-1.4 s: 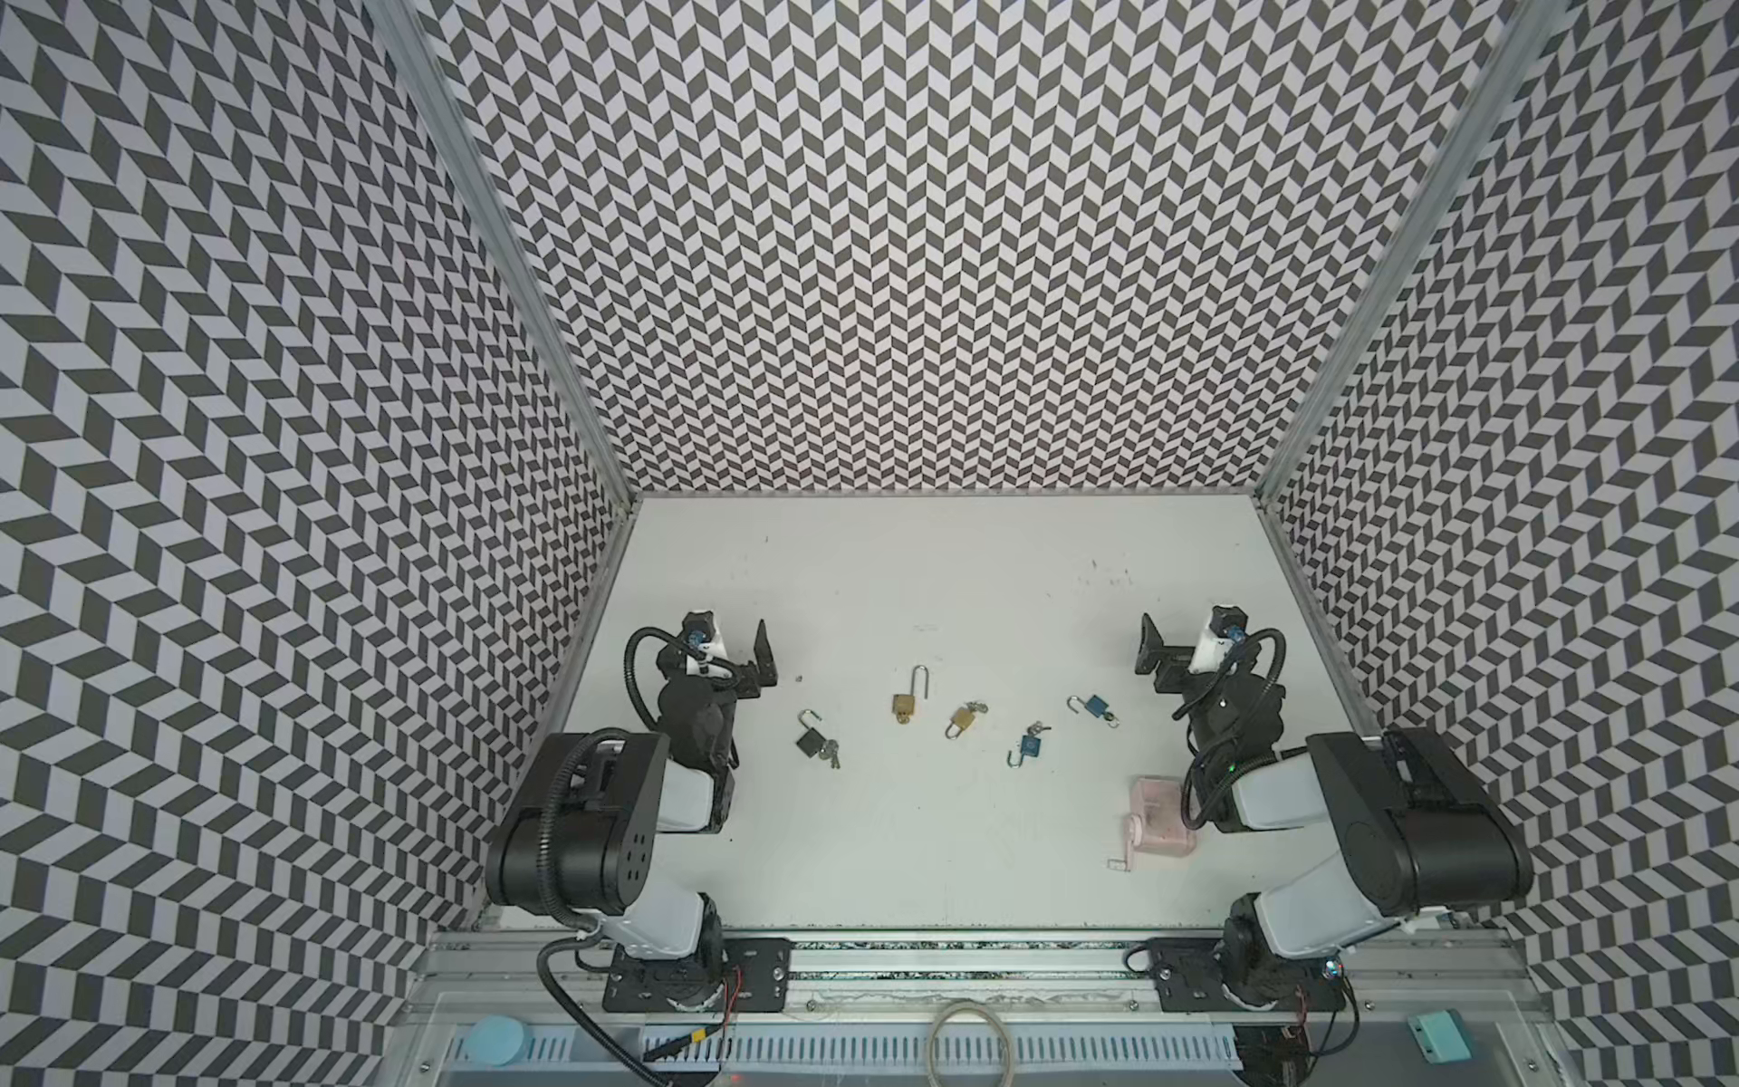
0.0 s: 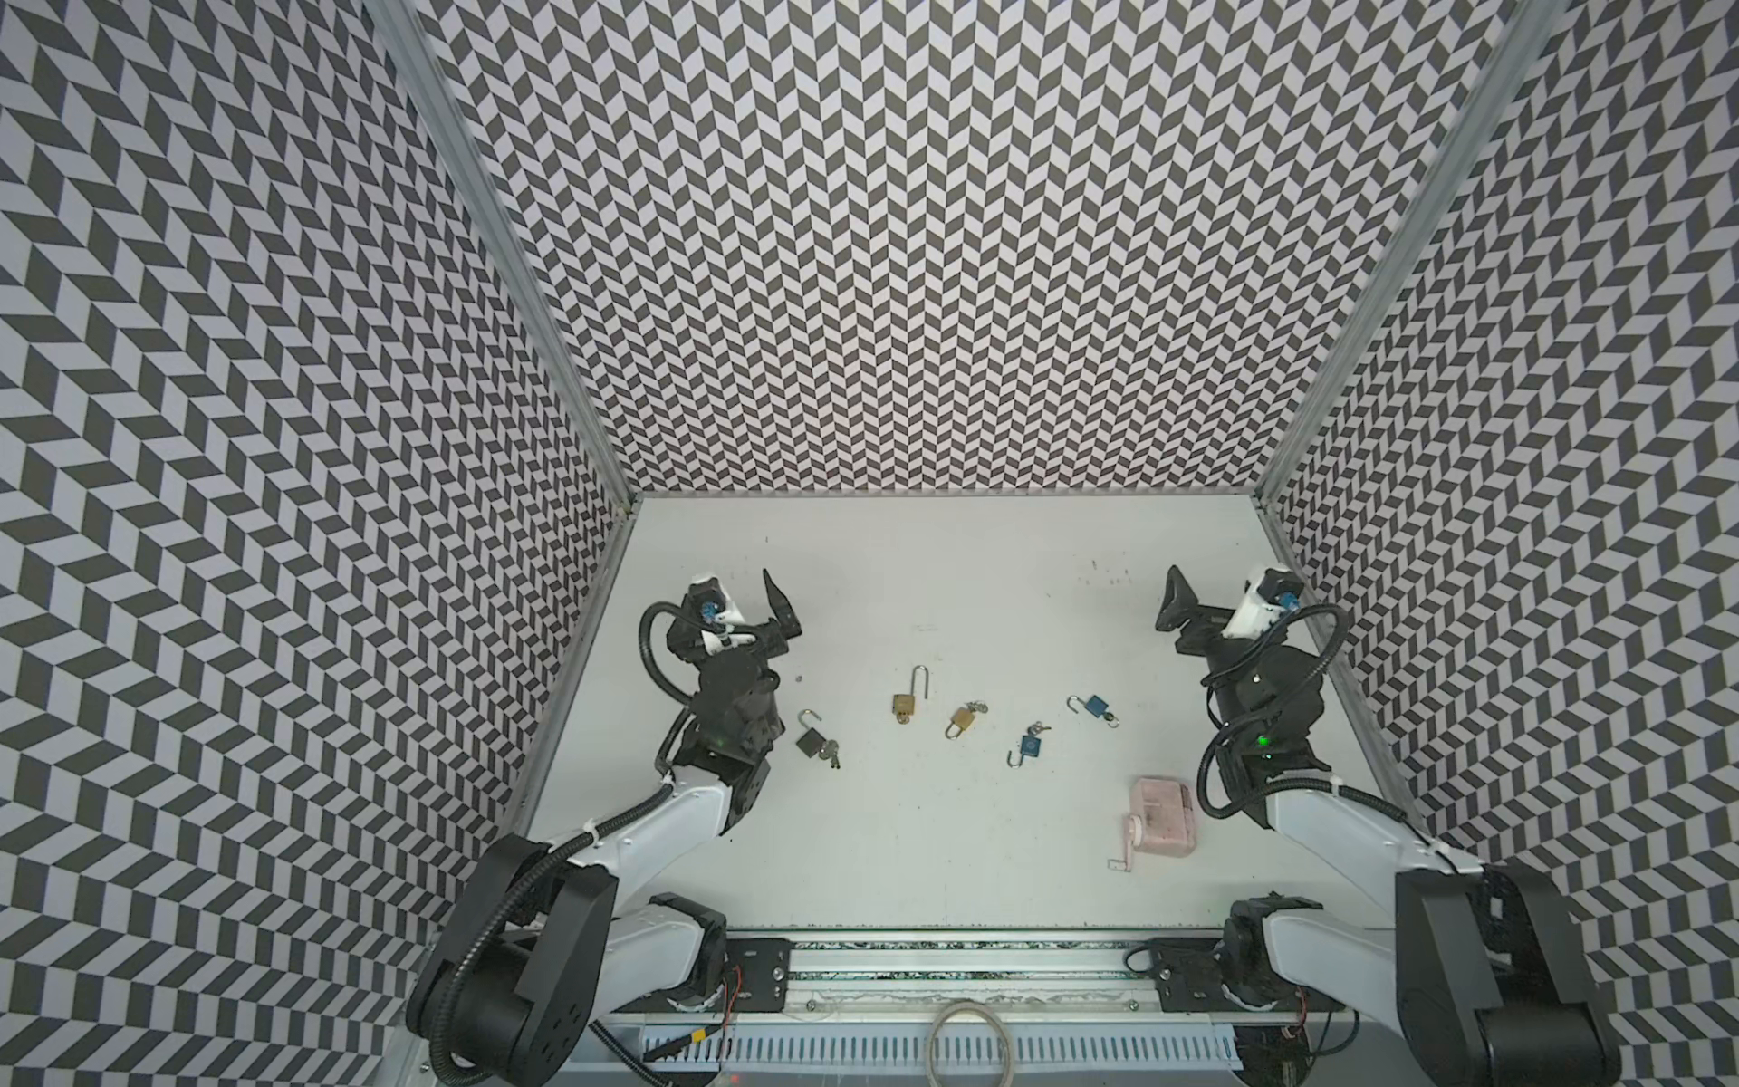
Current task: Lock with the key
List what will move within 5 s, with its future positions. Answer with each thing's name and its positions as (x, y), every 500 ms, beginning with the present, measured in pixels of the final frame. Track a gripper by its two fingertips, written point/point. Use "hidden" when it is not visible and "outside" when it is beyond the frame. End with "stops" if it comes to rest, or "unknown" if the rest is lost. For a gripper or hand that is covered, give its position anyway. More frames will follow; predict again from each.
long-shackle brass padlock: (910, 696) hidden hidden hidden hidden hidden hidden hidden (945, 660) (967, 616) (959, 619)
left gripper: (764, 568)/(685, 595) (787, 601)/(726, 620) (809, 635)/(768, 645) (819, 656)/(789, 661) (811, 658)/(781, 663) (810, 658)/(780, 663) (810, 658)/(780, 663) (816, 654)/(789, 665) (850, 638)/(833, 674) (861, 584)/(892, 610) (907, 590)/(936, 638)
right gripper: (1174, 565)/(1277, 582) (1070, 628)/(1132, 625) (967, 691)/(987, 669) (894, 729)/(886, 697) (874, 730)/(861, 696) (872, 728)/(858, 696) (880, 727)/(870, 703) (893, 720)/(890, 704) (930, 692)/(936, 680) (966, 642)/(974, 633) (974, 652)/(978, 636)

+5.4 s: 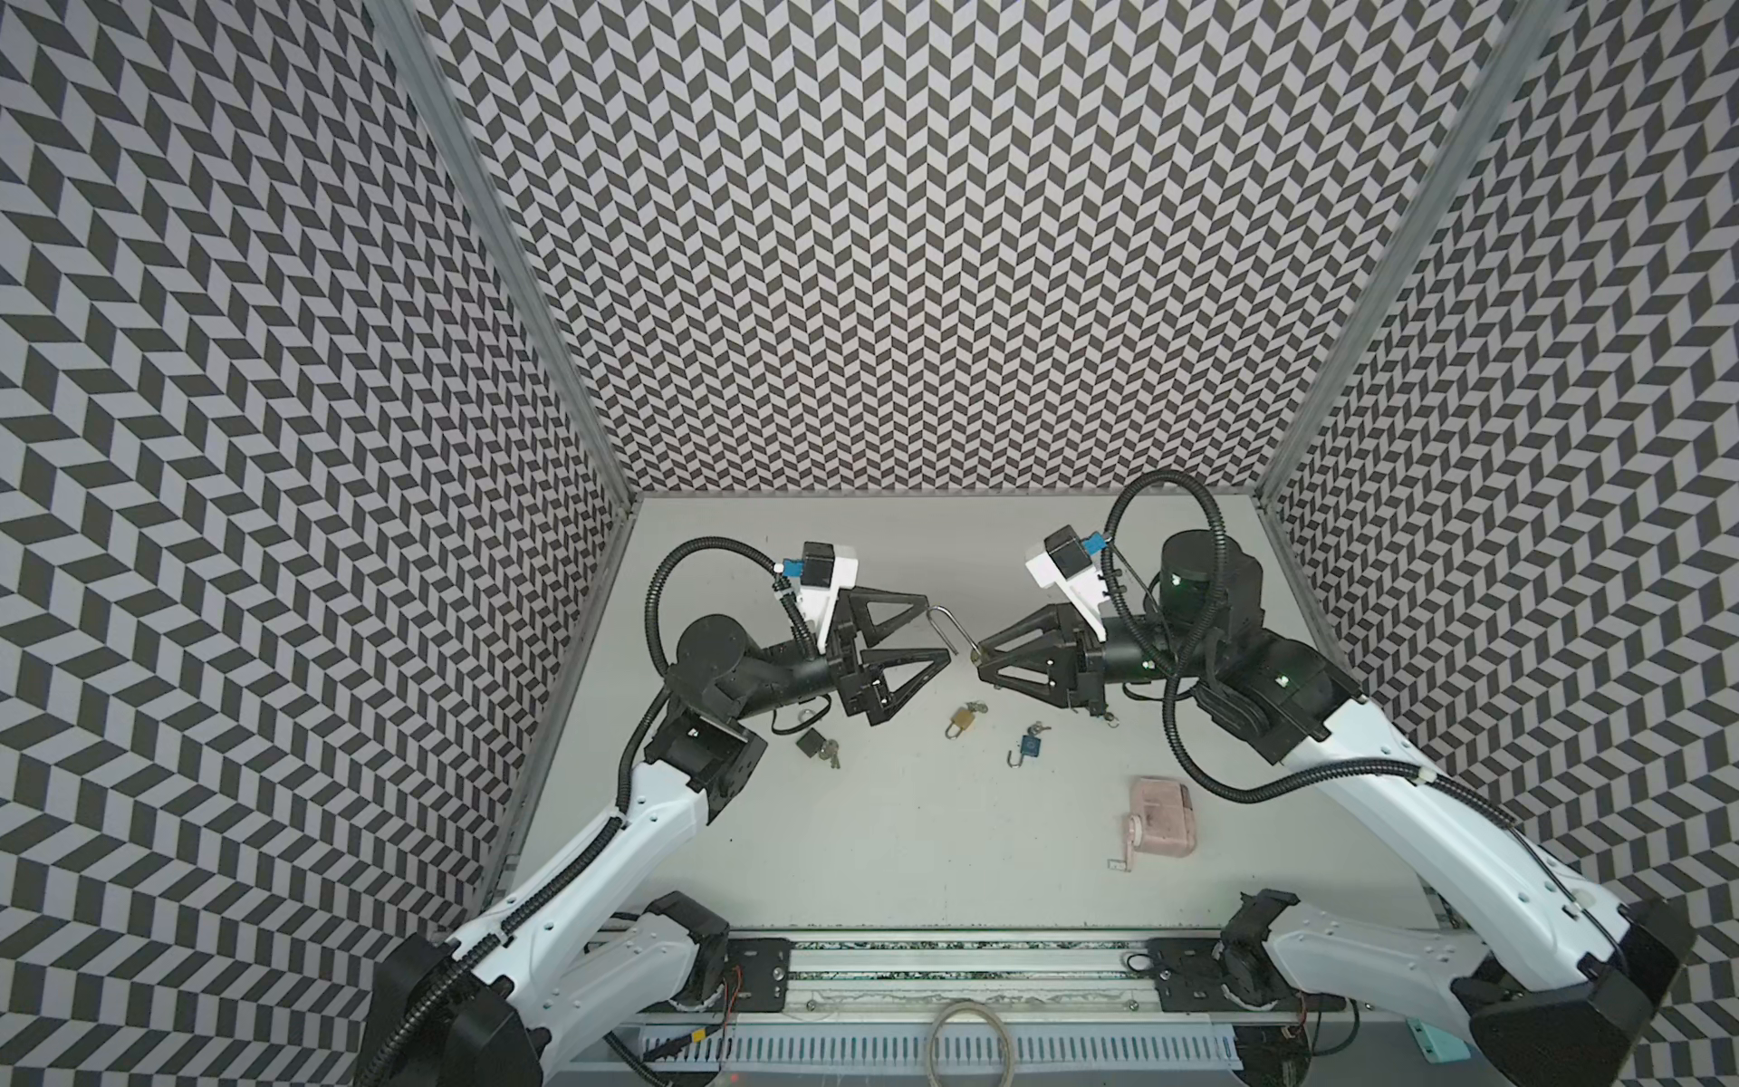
left gripper: (927, 601)/(951, 655) (943, 614)/(954, 663) (948, 625)/(951, 639) (941, 607)/(945, 619) (933, 589)/(938, 600) (931, 578)/(936, 589) (925, 577)/(930, 587) (924, 576)/(929, 587) (926, 576)/(931, 587) (927, 576)/(932, 587) (924, 561)/(941, 587)
right gripper: (978, 671)/(978, 649) (975, 679)/(973, 658) (973, 688)/(970, 666) (971, 676)/(972, 638) (969, 664)/(974, 610) (951, 657)/(961, 603) (962, 639)/(971, 603) (962, 636)/(971, 608) (962, 642)/(970, 607) (962, 633)/(968, 610) (962, 622)/(965, 603)

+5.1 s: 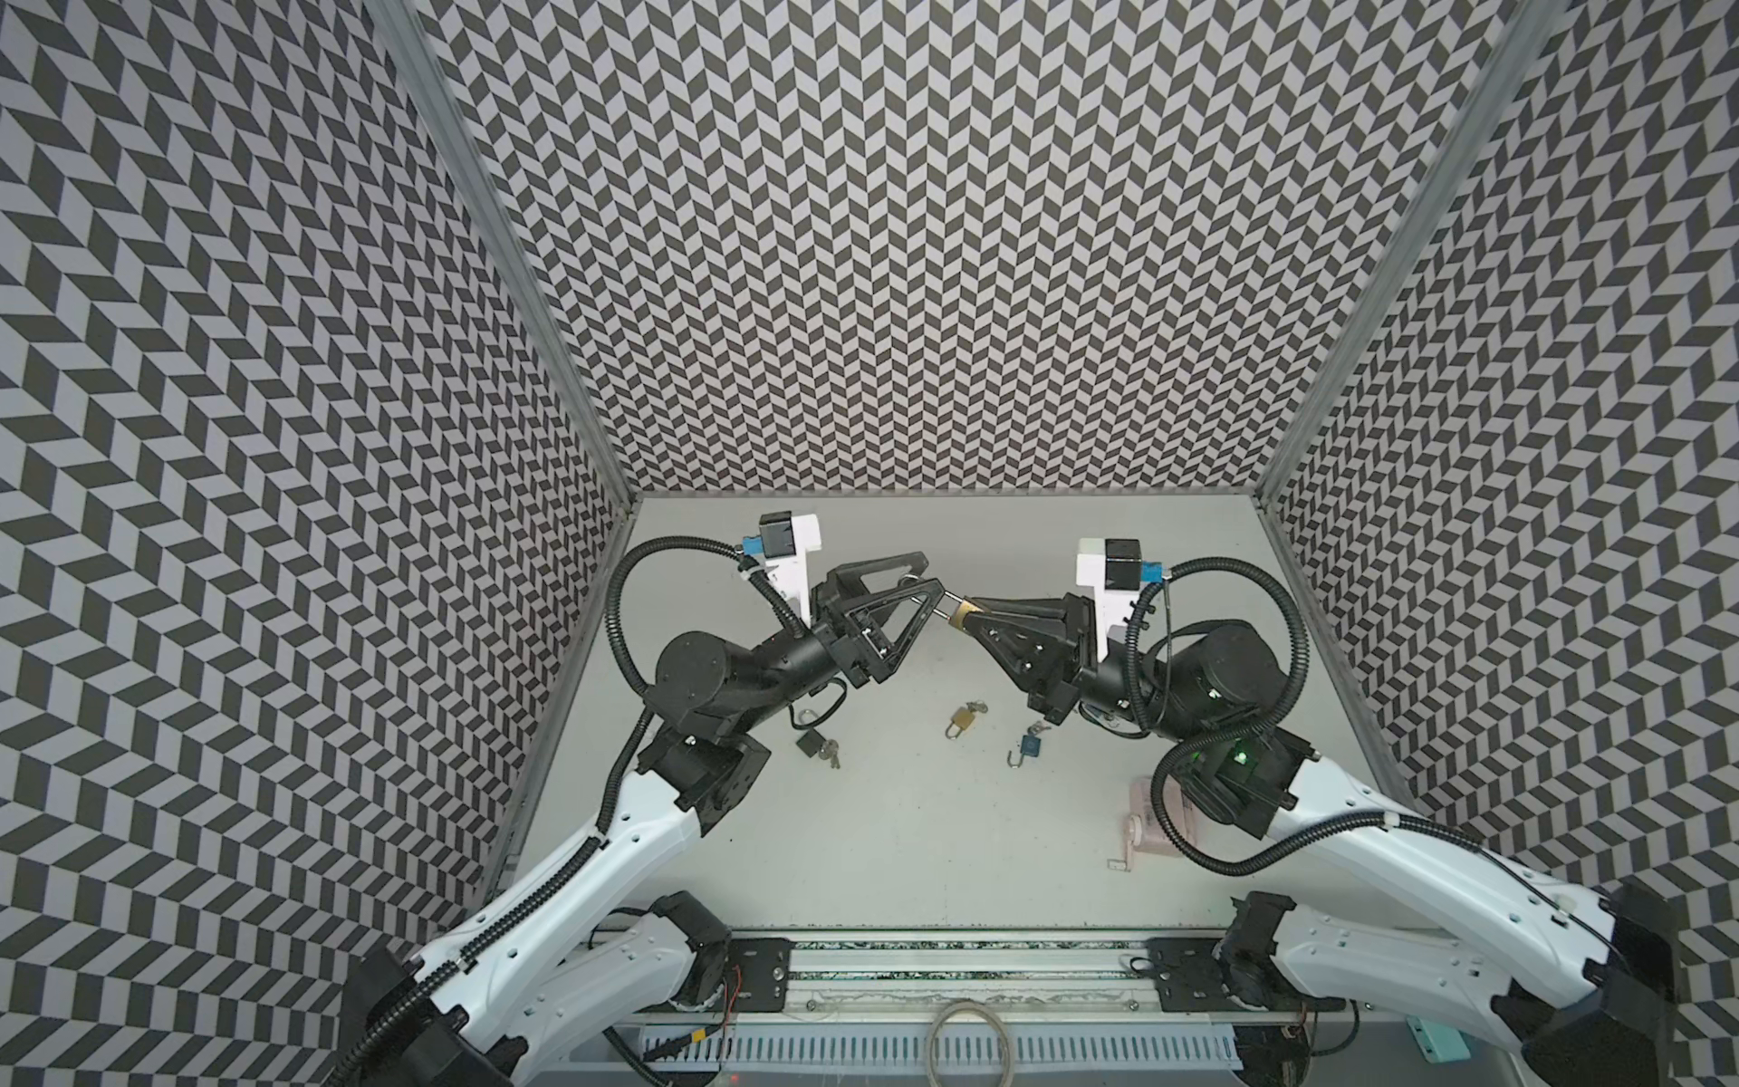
long-shackle brass padlock: (945, 603) (967, 571) (1003, 543) (982, 581) (966, 611) stops
left gripper: (924, 557)/(943, 587) (842, 519)/(897, 530) (842, 527)/(894, 543) (875, 538)/(909, 569) (914, 566)/(930, 606) (938, 594)/(943, 617) (942, 604)/(943, 617) (949, 608)/(949, 619) (947, 602)/(947, 613) stops
right gripper: (962, 620)/(965, 601) (989, 590)/(992, 573) (1019, 557)/(1024, 543) (1004, 589)/(1006, 575) (990, 616)/(990, 603) (996, 614)/(996, 600) (1002, 612)/(1002, 598) (998, 618)/(998, 602) (995, 613)/(995, 597) (1016, 624)/(1008, 580) (1017, 641)/(1004, 594)

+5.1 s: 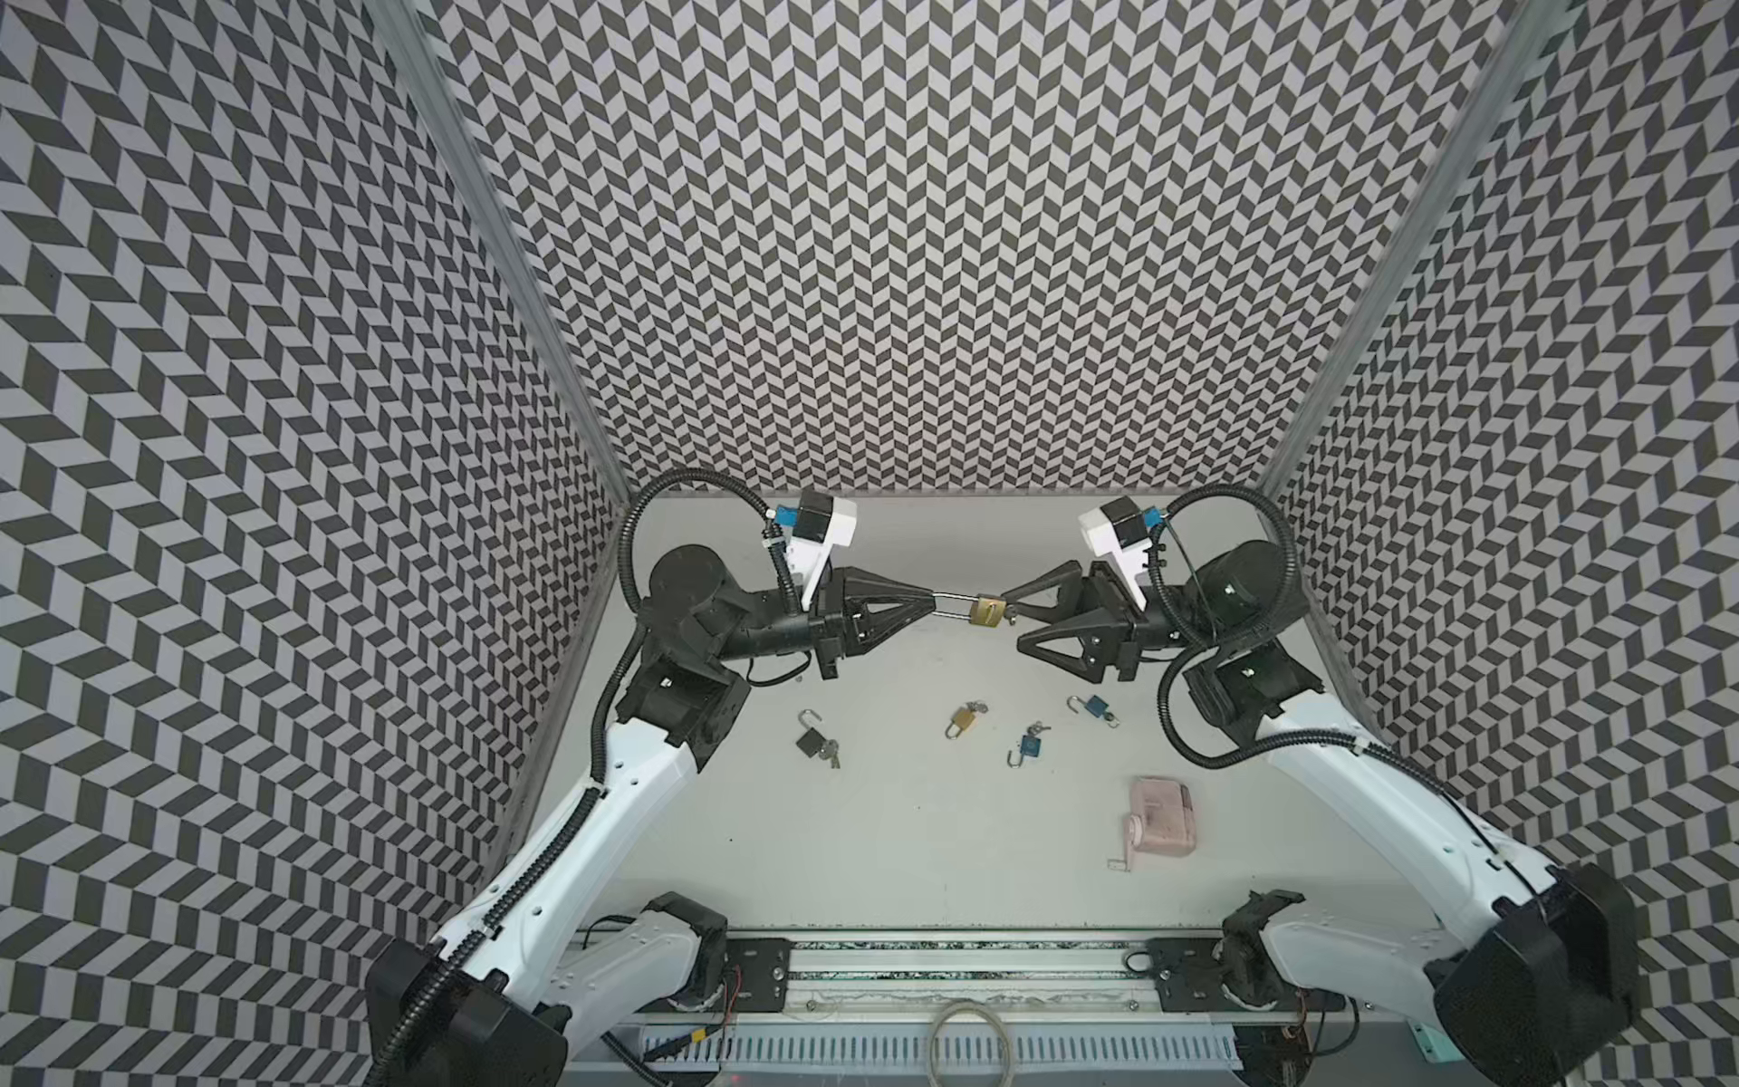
long-shackle brass padlock: (970, 609) (970, 609) (965, 611) (956, 609) (935, 582) (937, 611) (921, 613) (920, 615) (930, 617) (940, 610) (945, 606)
small key: (1011, 614) (1011, 617) (1005, 620) (1000, 617) (1011, 590) (1015, 649) (1026, 676) stops
left gripper: (935, 592)/(935, 603) (935, 595)/(935, 606) (932, 595)/(932, 606) (921, 592)/(921, 603) (905, 571)/(905, 579) (925, 596)/(923, 604) (915, 597)/(912, 608) (912, 598)/(910, 608) (916, 600)/(914, 609) stops
right gripper: (1016, 644)/(1003, 598) (1005, 630)/(1005, 603) (1000, 625)/(1000, 614) (1000, 622)/(1000, 611) (1013, 598)/(1013, 587) (1018, 657)/(1018, 648) (1028, 680)/(1028, 672) (1035, 682)/(1037, 671) (1025, 666)/(1038, 639) (992, 639)/(1024, 577) (962, 628)/(999, 555)

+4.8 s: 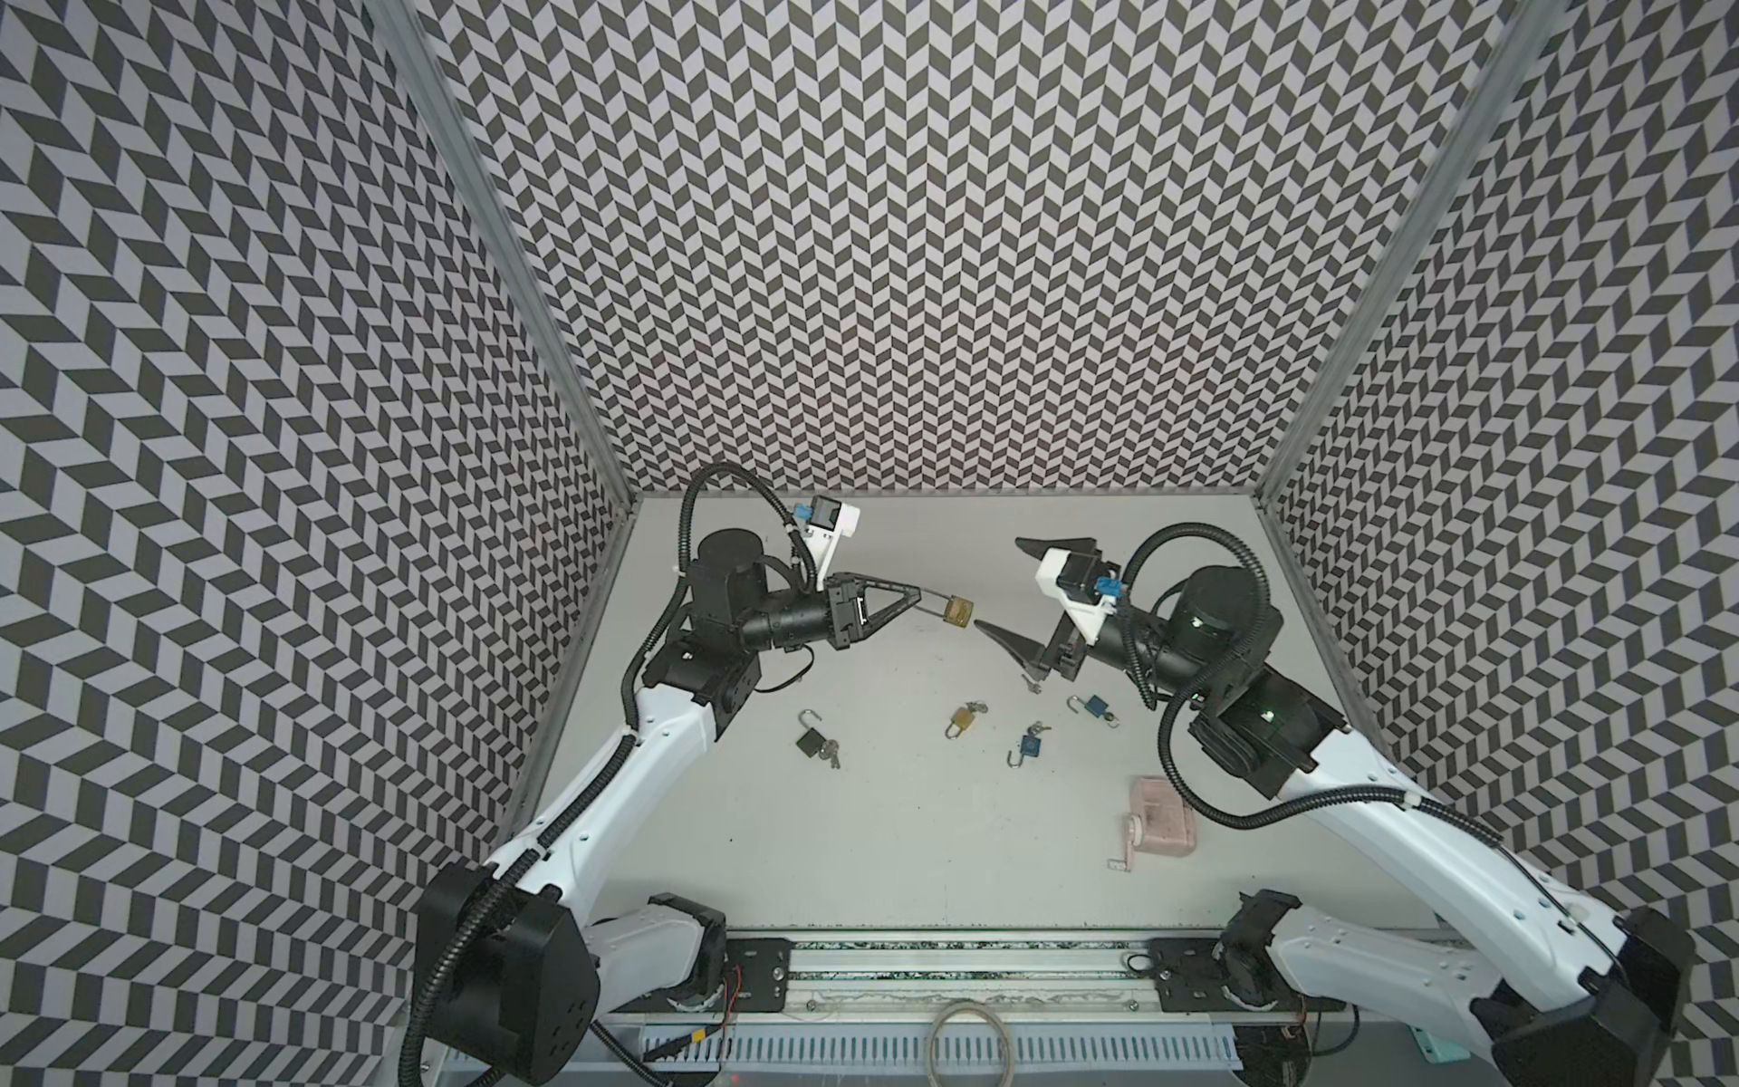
long-shackle brass padlock: (945, 606) (945, 606) (945, 606) (943, 604) (954, 605) (987, 608) (1011, 618) (1013, 632) (1013, 633) (1013, 633) hidden
left gripper: (918, 587)/(918, 598) (921, 587)/(921, 598) (921, 587)/(921, 598) (921, 585)/(921, 596) (889, 565)/(925, 573) (899, 616)/(936, 627) (913, 655)/(943, 667) (910, 655)/(940, 666) (910, 655)/(940, 666) (956, 692)/(981, 703) (909, 692)/(935, 701)
right gripper: (973, 622)/(1016, 541) (946, 637)/(973, 577) (950, 630)/(961, 593) (949, 619)/(955, 602) (957, 621)/(965, 610) (990, 624)/(998, 615) (1011, 630)/(1019, 622) (1013, 646)/(1024, 635) (1011, 649)/(1029, 634) (1041, 649)/(1054, 627) (995, 702)/(1003, 677)

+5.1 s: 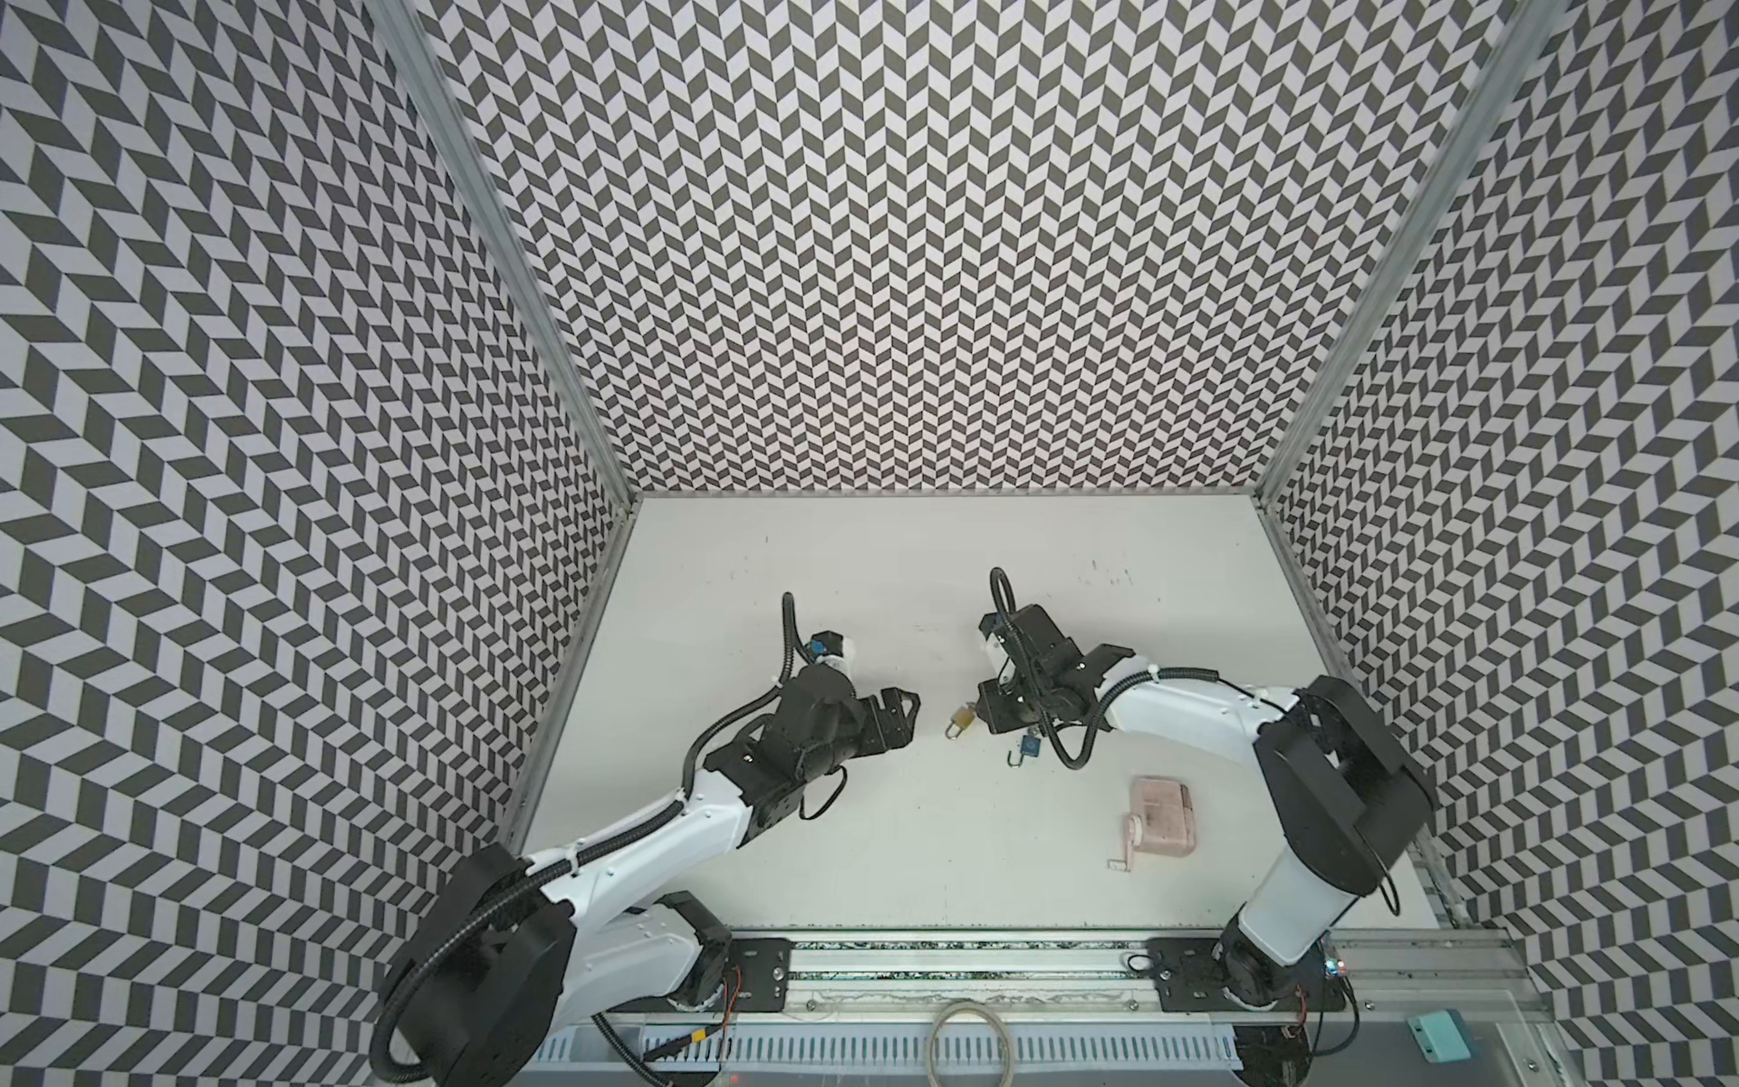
small brass padlock: (965, 720) (965, 720) (941, 759) hidden (935, 772) stops
left gripper: (894, 690)/(921, 698) (883, 685)/(913, 693) (866, 685)/(896, 693) (937, 722)/(965, 732) (959, 722)/(988, 731) (942, 711)/(972, 719) (947, 716)/(977, 724) (951, 720)/(981, 728) (908, 709)/(940, 712) stops
right gripper: (981, 715)/(989, 690) (967, 712)/(978, 701) (934, 748)/(945, 740) (1019, 734)/(1023, 711) (1028, 750)/(1031, 721) (1022, 756)/(1030, 733) (1029, 765)/(1036, 744) (1035, 780)/(1043, 761) (1024, 780)/(1016, 747) (1029, 794)/(1018, 761) (1026, 798)/(1015, 766)

